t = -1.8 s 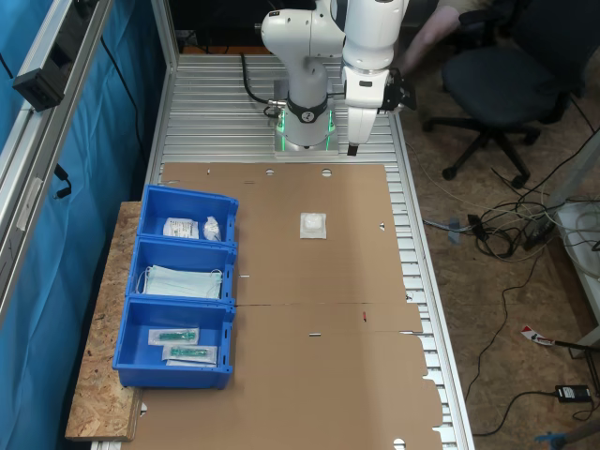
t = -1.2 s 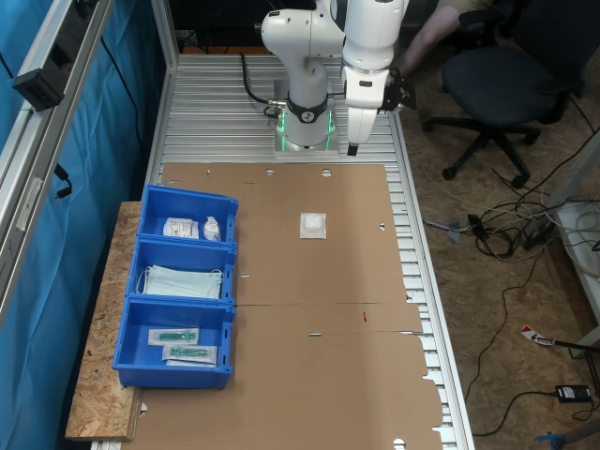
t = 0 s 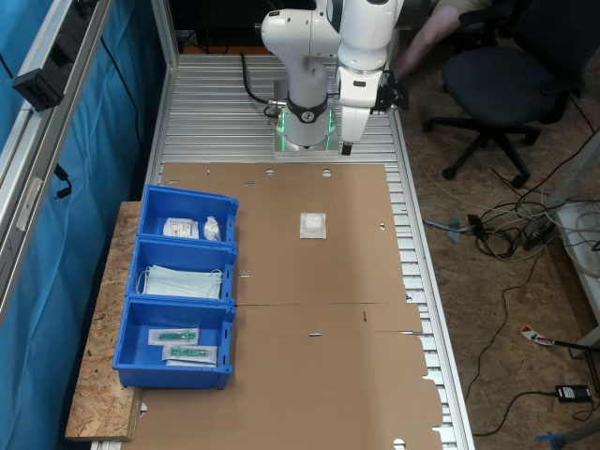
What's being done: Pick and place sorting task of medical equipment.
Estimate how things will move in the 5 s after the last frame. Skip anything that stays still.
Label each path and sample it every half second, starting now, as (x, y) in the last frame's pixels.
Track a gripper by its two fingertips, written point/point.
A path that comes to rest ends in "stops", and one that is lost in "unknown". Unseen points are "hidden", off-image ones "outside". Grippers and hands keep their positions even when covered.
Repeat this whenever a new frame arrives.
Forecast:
robot gripper: (346, 154)/(344, 130) (325, 170)/(325, 146) (308, 186)/(309, 162) (307, 196)/(309, 173) (308, 204)/(309, 182) (308, 215)/(309, 194) (309, 227)/(310, 206) (310, 235)/(310, 214) stops

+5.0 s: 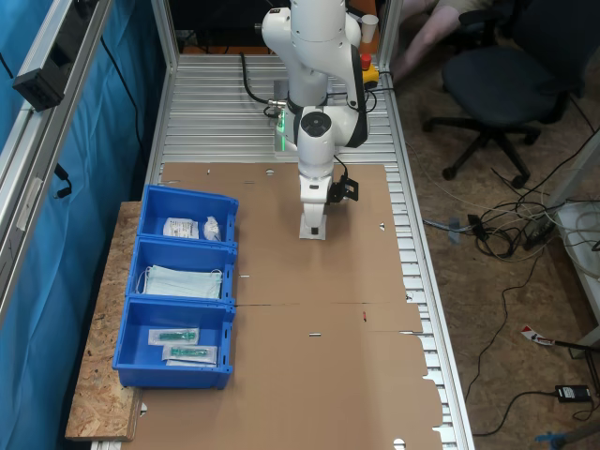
white square gauze packet: (312, 227) (312, 227) (312, 227) (313, 225) (313, 223) (313, 223) (312, 222) (309, 212) (294, 194) (264, 180) (238, 171)
robot gripper: (314, 233)/(314, 213) (314, 233)/(314, 213) (314, 233)/(314, 213) (314, 230)/(314, 216) (314, 226)/(314, 219) (314, 224)/(314, 222) (314, 224)/(314, 221) (312, 213)/(312, 210) (298, 194)/(298, 191) (267, 180)/(268, 177) (239, 171)/(241, 168)

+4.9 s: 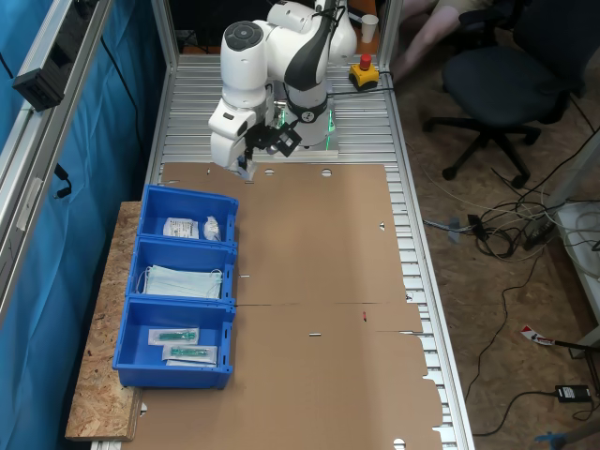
white square gauze packet: (240, 169) (229, 181) (218, 192) (206, 202) (192, 205) (190, 204) (197, 212) (213, 226) stops
robot gripper: (242, 169)/(244, 166) (230, 180)/(231, 178) (218, 192)/(219, 189) (206, 202)/(208, 199) (192, 205)/(194, 202) (190, 204)/(192, 202) (187, 206)/(194, 200) (182, 211)/(200, 195) (182, 212)/(207, 192) (223, 200)/(243, 178) (278, 181)/(290, 157)

